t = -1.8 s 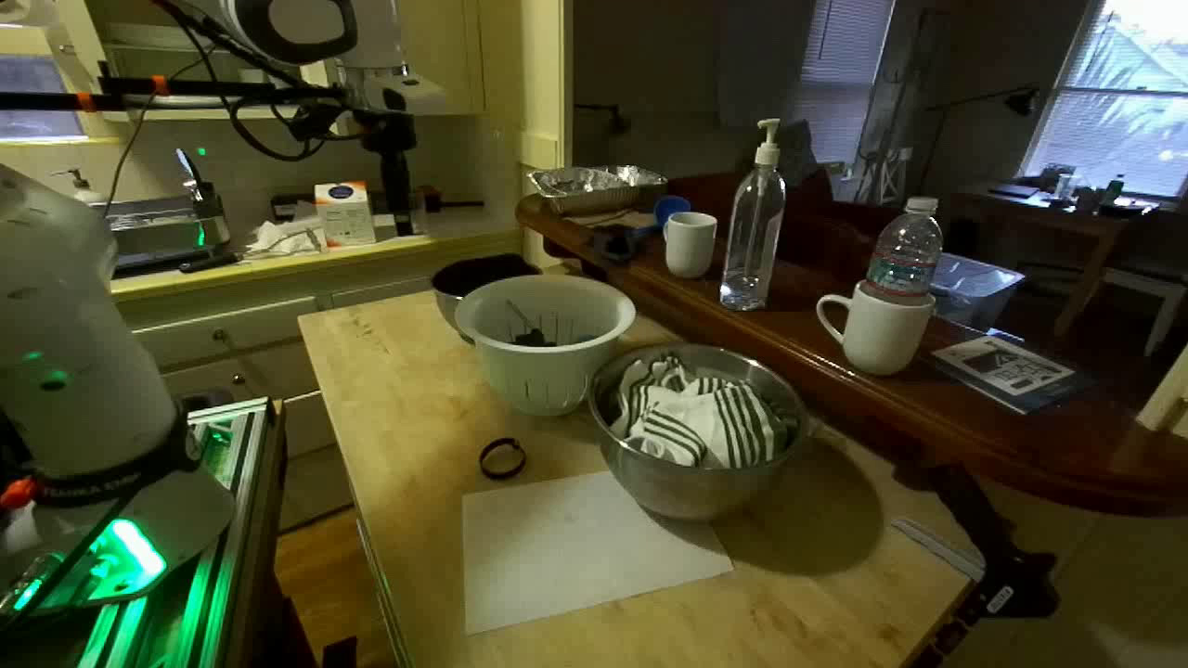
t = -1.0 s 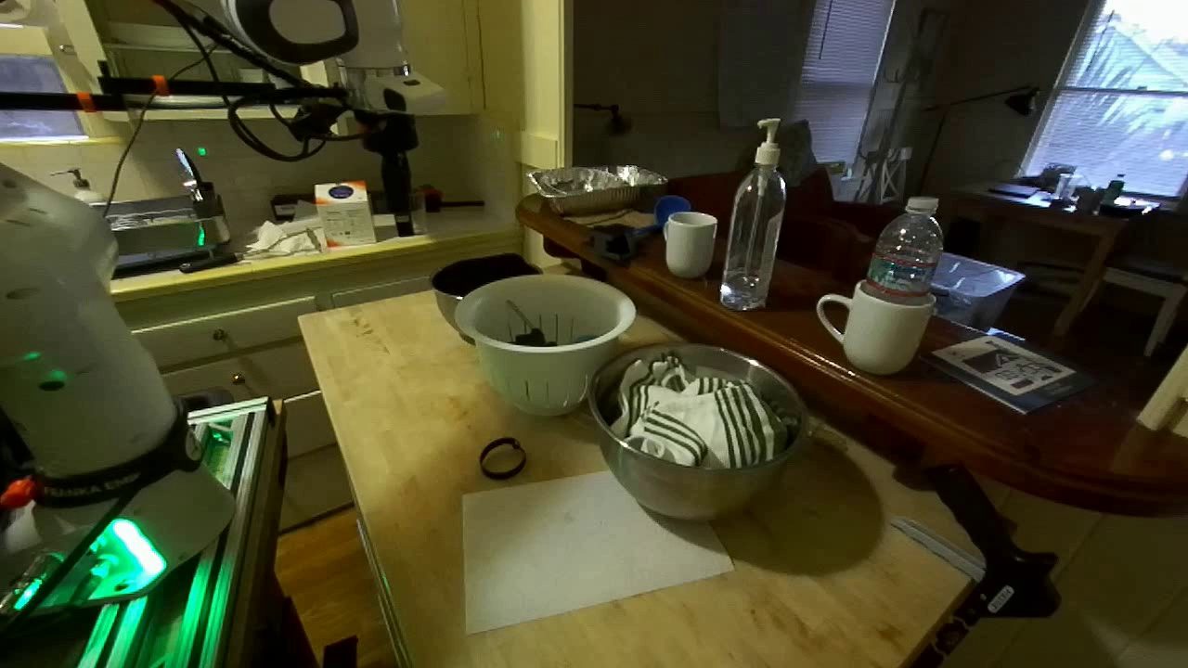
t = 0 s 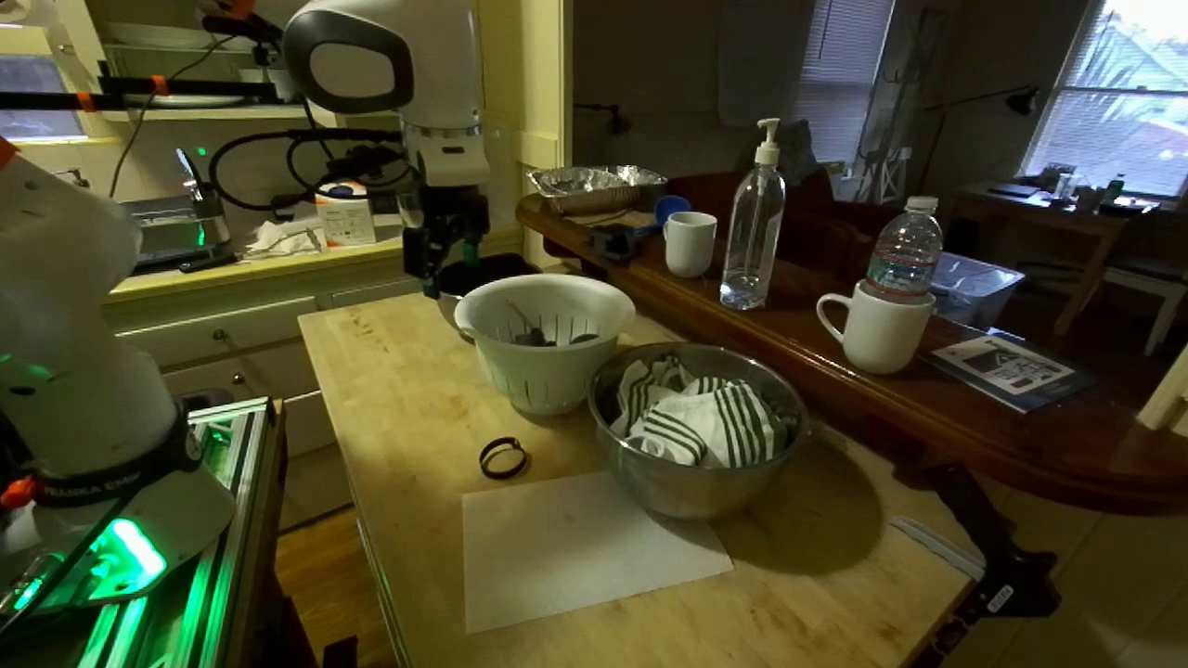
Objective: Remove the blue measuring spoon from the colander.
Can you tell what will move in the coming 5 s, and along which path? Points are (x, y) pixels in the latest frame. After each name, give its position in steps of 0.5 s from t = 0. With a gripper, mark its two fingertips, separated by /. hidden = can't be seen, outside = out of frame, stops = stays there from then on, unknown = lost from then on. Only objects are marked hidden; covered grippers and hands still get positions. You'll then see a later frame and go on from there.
blue measuring spoon with black tag: (551, 341) (551, 341) (551, 341) (551, 341) (551, 341) (551, 341) (551, 341) (549, 339) (546, 335) (547, 326) (561, 293)
gripper: (434, 298)/(470, 269) (447, 291)/(488, 265) (471, 300)/(521, 285) (469, 318)/(523, 311) (476, 323)/(534, 324) (502, 317)/(557, 322) (521, 326)/(551, 329) (519, 335)/(549, 340) (530, 341)/(540, 343) (518, 320)/(527, 321) (528, 290)/(538, 290)

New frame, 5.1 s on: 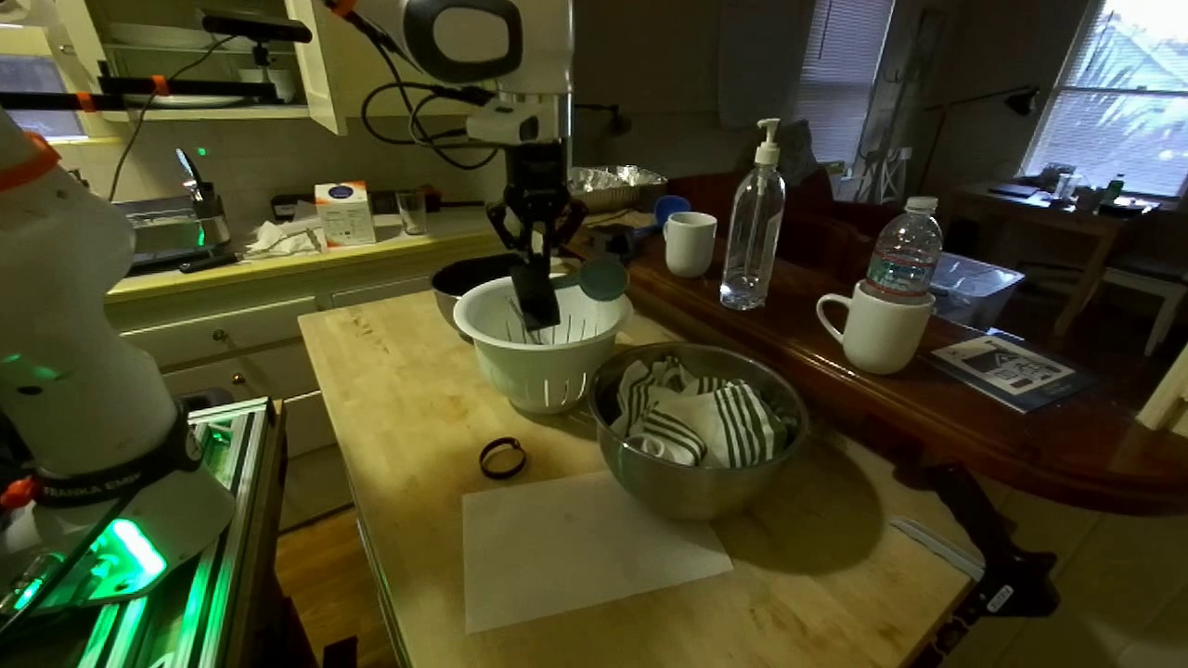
blue measuring spoon with black tag: (564, 284) (549, 309) (543, 322) stops
gripper: (534, 274)/(545, 273) (551, 191)/(560, 188) (552, 198)/(562, 195) (540, 222)/(577, 215) (496, 268)/(550, 279) (497, 275)/(552, 289) (471, 279)/(527, 299) (465, 279)/(521, 300) (471, 279)/(527, 298) (525, 265)/(579, 274) (531, 297)/(583, 308)

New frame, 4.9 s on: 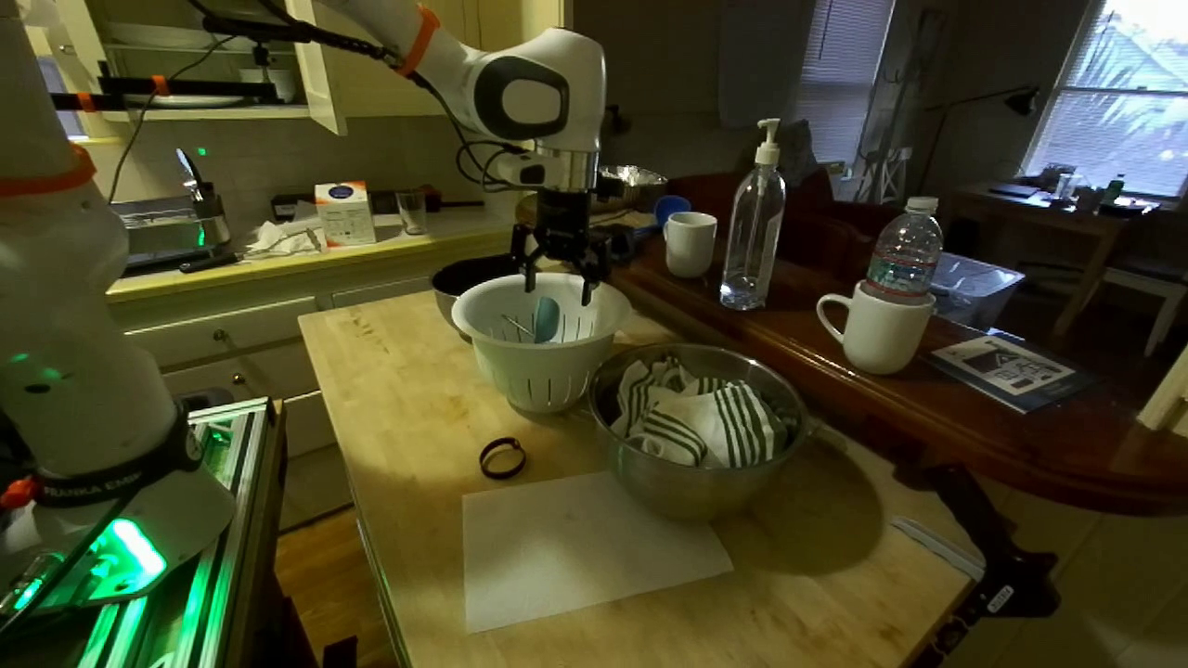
blue measuring spoon with black tag: (544, 323) (544, 323) (552, 323) (551, 293) (548, 259) (562, 219) (578, 190) (584, 184) (598, 160) (600, 162) (605, 167)
thin metal utensil: (518, 327) (518, 327) (521, 328) (541, 322) (563, 315) stops
gripper: (532, 293)/(584, 304) (530, 307)/(582, 320) (545, 314)/(575, 320) (561, 303)/(568, 304) (574, 243)/(581, 243) (587, 206)/(594, 207) (598, 180)/(605, 181) (603, 174)/(609, 175) (618, 144)/(624, 144) (621, 146)/(627, 146) (625, 151)/(631, 151)

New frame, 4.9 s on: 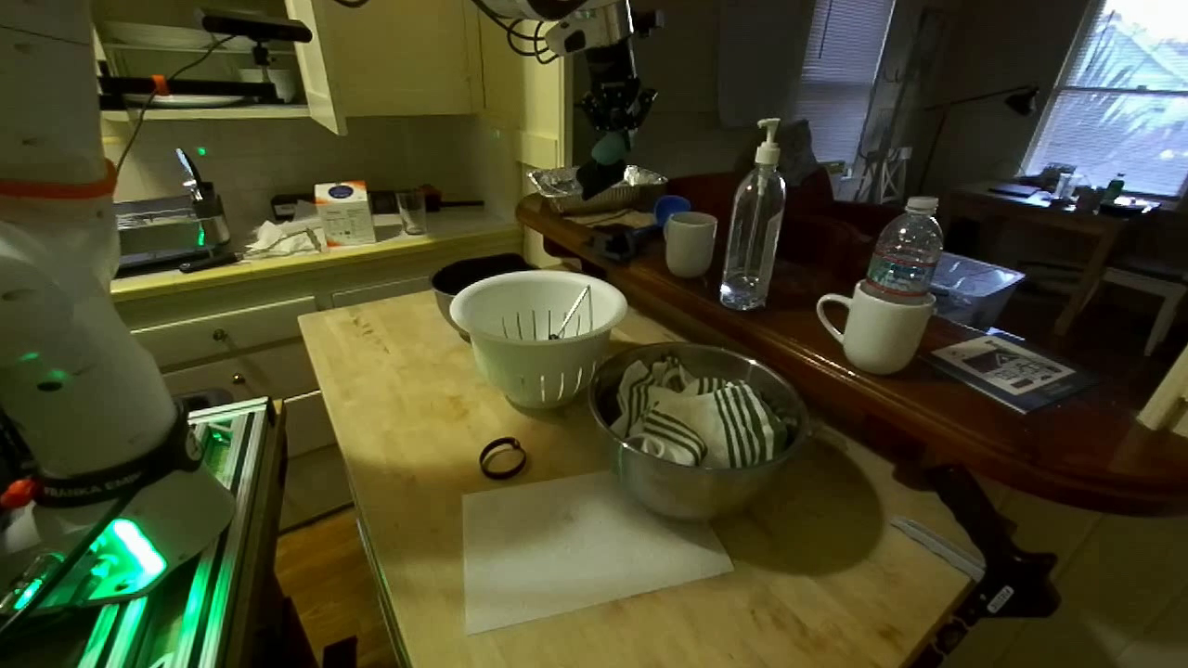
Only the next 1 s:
blue measuring spoon with black tag: (603, 163) (616, 191) (618, 201)
gripper: (625, 149)/(631, 149) (636, 179)/(641, 179) (637, 200)/(642, 201)

